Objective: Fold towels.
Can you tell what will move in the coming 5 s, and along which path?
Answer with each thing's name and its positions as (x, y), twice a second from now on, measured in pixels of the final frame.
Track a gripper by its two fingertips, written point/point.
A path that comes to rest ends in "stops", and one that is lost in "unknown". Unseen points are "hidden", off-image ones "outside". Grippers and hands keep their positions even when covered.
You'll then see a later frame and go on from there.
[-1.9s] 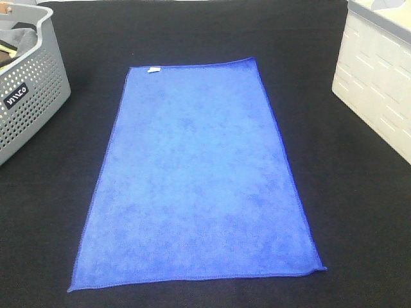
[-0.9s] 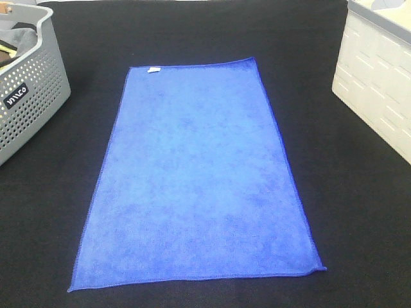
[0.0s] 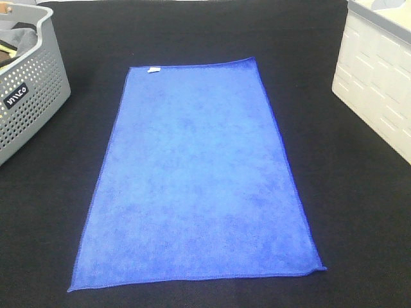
left gripper: outside outside outside outside outside outside (44, 185)/(46, 205) (66, 218)/(28, 243) (88, 240)/(43, 259) (111, 242)/(72, 260) (112, 250)/(100, 257)
right gripper: outside outside outside outside outside (394, 199)/(410, 221) (349, 205)/(390, 225) (310, 211)/(354, 231) (282, 231)/(326, 247) (276, 237)/(317, 250) (280, 240)/(298, 246)

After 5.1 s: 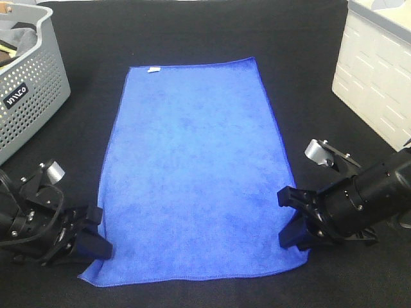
blue towel: (196, 180) (195, 180) (195, 201) (194, 201) (195, 163) (189, 138) (188, 120) (191, 113) (193, 118) stops
left gripper: (112, 252)/(104, 257) (99, 255)/(95, 258) (77, 282)/(73, 287) (73, 271)/(69, 277) (101, 189)/(97, 193) (108, 109)/(105, 114) (115, 67)/(112, 72) (127, 59)/(124, 65) (134, 65)/(127, 75) (135, 81)/(109, 89) (131, 101)/(104, 111)
right gripper: (281, 241)/(295, 245) (291, 236)/(304, 240) (309, 274)/(322, 277) (311, 267)/(322, 270) (294, 177)/(302, 179) (264, 103)/(270, 106) (251, 73)/(257, 74) (251, 68)/(258, 70) (249, 76)/(264, 77) (247, 88)/(278, 88) (251, 103)/(284, 105)

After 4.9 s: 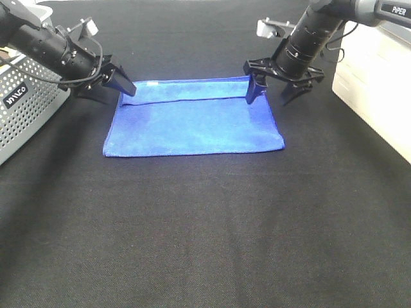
blue towel: (193, 119) (193, 119) (193, 119) (193, 119) (194, 118) (194, 119) (191, 138) (189, 149) (189, 128) (186, 128) (185, 129)
left gripper: (134, 92)/(108, 102) (123, 123)/(94, 134) (121, 123)/(91, 134) (133, 129)/(100, 144) (134, 137)/(116, 145) (127, 141)/(121, 143) (109, 162)/(104, 165) (99, 166)/(95, 169) (103, 108)/(98, 112) (108, 115)/(104, 120) (118, 119)/(103, 126)
right gripper: (249, 102)/(283, 104) (257, 106)/(290, 108) (264, 119)/(294, 128) (261, 130)/(289, 139) (261, 136)/(278, 140) (265, 139)/(273, 138) (279, 162)/(286, 161) (285, 168)/(293, 167) (272, 116)/(278, 116) (263, 116)/(270, 116) (262, 114)/(278, 117)

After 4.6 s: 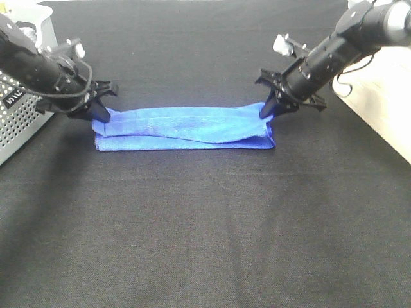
blue towel: (185, 128) (185, 129) (185, 129) (181, 126) (166, 118) (173, 113) (194, 120) (201, 123) (202, 125) stops
left gripper: (109, 117)/(105, 121) (120, 120)/(103, 127) (131, 123)/(101, 133) (131, 115)/(97, 127) (107, 88)/(91, 95) (135, 66)/(129, 70) (209, 93)/(193, 99) (251, 87)/(214, 104) (209, 58)/(171, 78) (148, 26)/(113, 46) (137, 20)/(103, 40)
right gripper: (261, 116)/(268, 116) (262, 114)/(281, 118) (262, 112)/(293, 120) (262, 111)/(301, 122) (261, 111)/(301, 123) (263, 100)/(304, 112) (268, 82)/(311, 96) (265, 77)/(308, 93) (213, 70)/(248, 96) (150, 63)/(175, 100) (157, 72)/(182, 108)

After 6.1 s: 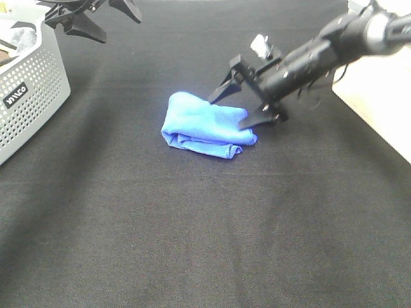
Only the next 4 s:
right gripper: (210, 101)/(240, 126) (251, 79)/(290, 94) (297, 83)/(346, 92) outside outside outside outside outside outside

